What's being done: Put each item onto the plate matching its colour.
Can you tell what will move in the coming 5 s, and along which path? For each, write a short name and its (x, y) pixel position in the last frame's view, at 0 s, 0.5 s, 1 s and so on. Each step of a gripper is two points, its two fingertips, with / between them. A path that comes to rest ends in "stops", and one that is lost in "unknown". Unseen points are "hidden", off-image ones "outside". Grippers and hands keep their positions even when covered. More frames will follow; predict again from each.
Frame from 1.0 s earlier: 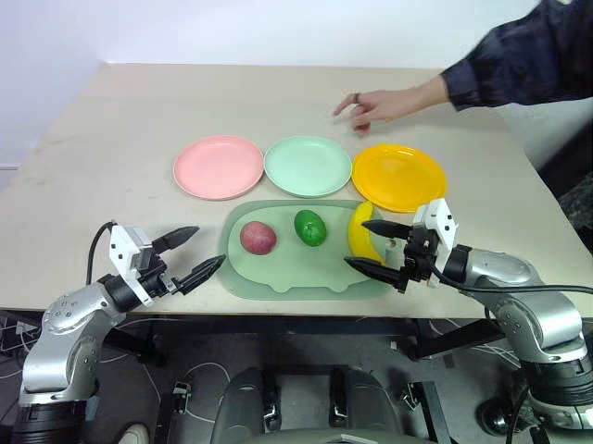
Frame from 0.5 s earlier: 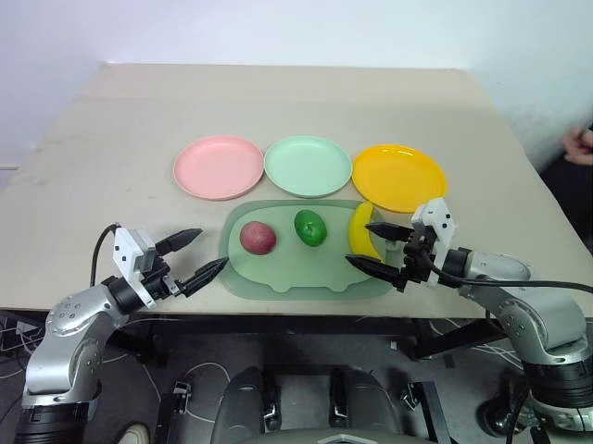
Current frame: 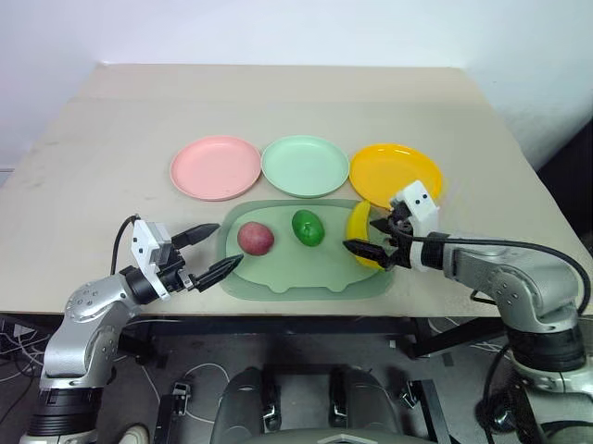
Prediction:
yellow banana: (361, 236) (363, 234) (373, 197) (377, 177) stops
green avocado: (309, 228) (309, 228) (309, 228) (304, 227) (301, 227) (301, 227) (301, 227) (294, 191) (294, 168) (298, 171) (301, 175)
left gripper: (221, 226)/(244, 255) (221, 226)/(244, 255) (221, 225)/(245, 254) (220, 228)/(245, 257) (213, 230)/(240, 258) (214, 226)/(240, 255) (214, 222)/(240, 252) (209, 227)/(236, 256) (204, 232)/(232, 260) (217, 225)/(243, 252) (229, 218)/(254, 244)
right gripper: (369, 222)/(342, 242) (371, 227)/(349, 243) (380, 196)/(357, 207) (378, 177)/(358, 187) (376, 180)/(351, 189) (342, 198)/(316, 207) (312, 217)/(284, 227) (305, 182)/(280, 193) (303, 161)/(282, 172) (310, 179)/(289, 197) (318, 198)/(296, 222)

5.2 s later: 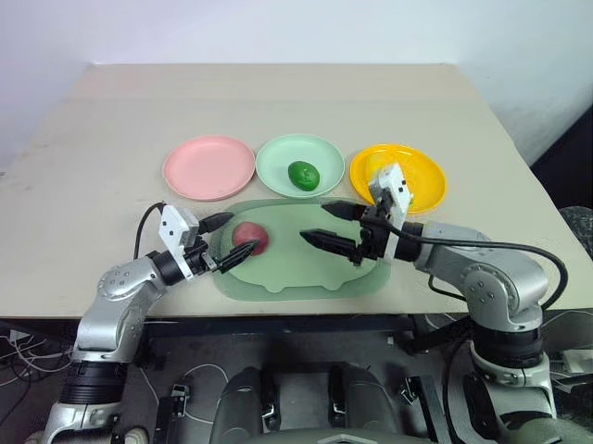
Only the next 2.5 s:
round red fruit: (248, 239) (250, 238) (228, 210) (195, 172) (199, 179) (199, 181)
left gripper: (234, 215)/(258, 241) (246, 218)/(266, 242) (226, 194)/(250, 211) (186, 161)/(218, 166) (190, 172)/(221, 179) (191, 175)/(223, 196)
right gripper: (321, 205)/(299, 232) (338, 204)/(314, 227) (345, 203)/(319, 224) (339, 206)/(314, 230) (342, 207)/(316, 231) (353, 203)/(326, 226)

